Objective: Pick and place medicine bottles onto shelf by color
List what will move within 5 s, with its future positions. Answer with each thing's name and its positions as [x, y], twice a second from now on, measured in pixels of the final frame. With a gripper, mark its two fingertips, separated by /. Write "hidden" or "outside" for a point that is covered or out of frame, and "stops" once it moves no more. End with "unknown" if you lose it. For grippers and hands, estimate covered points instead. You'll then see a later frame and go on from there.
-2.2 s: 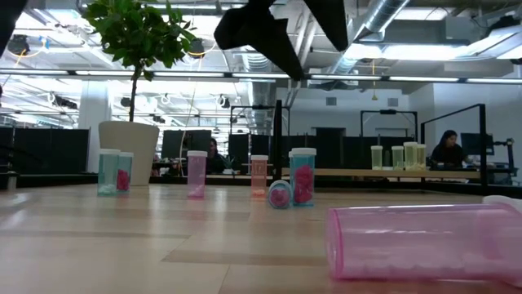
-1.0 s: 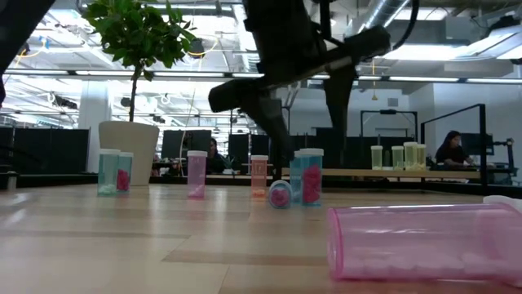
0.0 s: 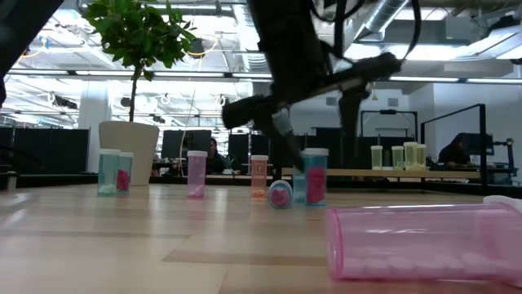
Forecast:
blue bottle with pink pills: [316, 177] [319, 177] [354, 139] [359, 97] [340, 100] [327, 111] [336, 106] [343, 128] [341, 170] [343, 177] [343, 177]
robot's left gripper: [300, 173]/[345, 165] [310, 174]/[337, 170] [342, 145]/[359, 140] [366, 75]/[379, 67] [331, 108]/[340, 104] [322, 112]/[326, 111] [339, 105]/[342, 103] [345, 130]/[350, 128] [344, 167]/[351, 168] [343, 176]/[350, 177] [332, 153]/[351, 147]
robot's right gripper: outside outside outside outside outside/[431, 0] outside/[420, 0] [412, 8]/[417, 13] [426, 18]/[429, 25] stops

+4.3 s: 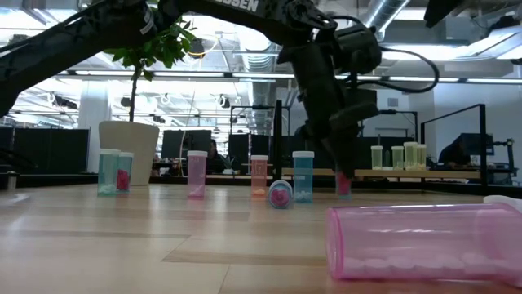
blue bottle with pink pills: [343, 177] [343, 177] [343, 177] [343, 177] [343, 177] [343, 177] [343, 177] [341, 177] [337, 177] [331, 177] [331, 177]
robot's left gripper: [343, 176]/[349, 177] [339, 169]/[353, 170] [322, 103]/[340, 92] [264, 58]/[281, 46] [251, 47]/[270, 33] [249, 38]/[268, 22] [232, 39]/[248, 25] [210, 40]/[225, 28] stops
robot's right gripper: [428, 21]/[430, 28] [428, 21]/[430, 28] [428, 21]/[429, 28] [413, 63]/[416, 68] [382, 113]/[390, 118] [356, 135]/[365, 140] [340, 130]/[350, 137] [338, 156]/[348, 160] [334, 157]/[345, 161] [327, 157]/[338, 161] [322, 155]/[334, 159]

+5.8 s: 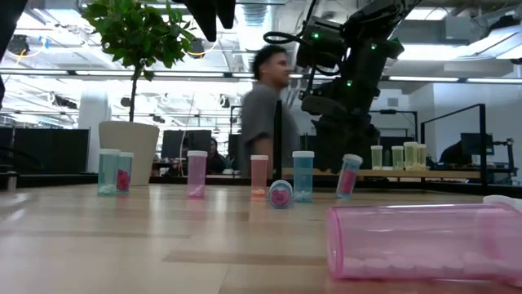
blue bottle with pink pills: [348, 176] [370, 190] [370, 190] [370, 190] [373, 181] [381, 107] [390, 33] hidden hidden hidden hidden
robot's left gripper: [212, 41]/[227, 29] [213, 42]/[227, 31] [213, 42]/[227, 31] [214, 43]/[228, 32] [215, 43]/[228, 33] [220, 43]/[231, 37] [259, 31]/[270, 29] outside outside outside outside
robot's right gripper: [324, 170]/[337, 172] [337, 166]/[347, 166] [401, 176]/[392, 174] [398, 196]/[386, 192] [385, 195]/[377, 192] [406, 147]/[401, 148] [396, 26]/[395, 37] outside outside outside outside

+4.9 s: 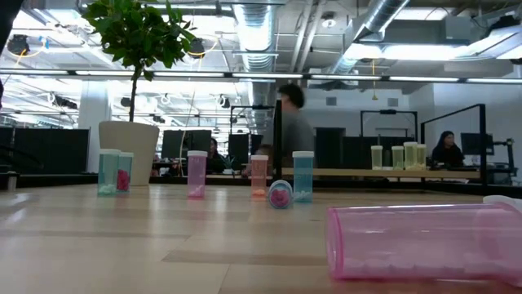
blue bottle with pink pills: hidden hidden hidden hidden hidden hidden hidden hidden [357, 27] [352, 64] [350, 109]
robot's left gripper: outside outside outside outside outside [346, 0]/outside [345, 1]/outside [344, 2]/outside [328, 17]/[343, 3] [266, 41]/[278, 40] [236, 59]/[244, 62]
robot's right gripper: outside outside outside outside outside outside outside outside [356, 7]/[352, 15] [348, 62]/[349, 66] [345, 122]/[349, 124]

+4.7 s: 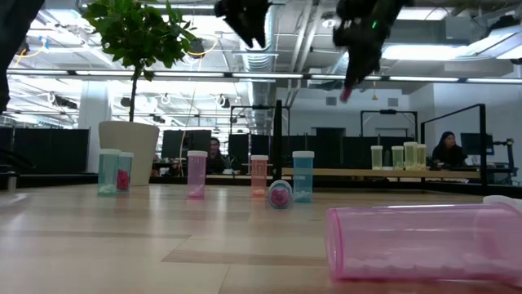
blue bottle with pink pills: [348, 88] [352, 123] [356, 158] stops
robot's left gripper: [248, 50]/[258, 51] [234, 62]/[241, 65] [240, 65]/[249, 67] [240, 69]/[250, 71] [240, 70]/[250, 71] [241, 70]/[250, 71] [236, 96]/[244, 96] [226, 106]/[238, 104] [210, 85]/[232, 71] [140, 69]/[163, 64] [69, 48]/[73, 40]
robot's right gripper: [345, 92]/[348, 94] [345, 136]/[349, 138] [354, 155]/[358, 155] [354, 155]/[358, 156] [350, 155]/[355, 155] [341, 138]/[348, 139] [342, 94]/[349, 98] [369, 49]/[373, 57] [381, 39]/[378, 50] [331, 51]/[327, 63] [331, 91]/[322, 100]

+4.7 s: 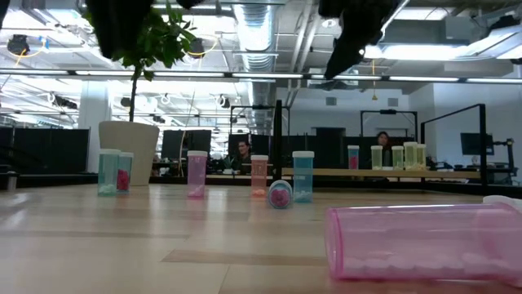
blue bottle with white pills: [303, 176] [303, 176] [303, 176] [303, 176] [303, 176] [309, 150] [317, 124] [328, 138] [335, 148] stops
robot's left gripper: [105, 56]/[120, 48] [37, 49]/[44, 43] [24, 53]/[28, 49] [21, 51]/[27, 48] [26, 53]/[33, 50] [29, 53]/[36, 52] [61, 60]/[68, 60] [104, 76]/[115, 81] [136, 91]/[153, 96] [141, 95]/[157, 100] [142, 95]/[159, 100]
robot's right gripper: [329, 69]/[326, 80] [318, 100]/[309, 109] [310, 151]/[303, 153] [304, 164]/[300, 164] [305, 174]/[302, 173] [309, 150]/[307, 152] [316, 116]/[318, 119] [327, 132]/[332, 134] [329, 146]/[334, 146] [330, 148]/[333, 148] [333, 150]/[335, 149]

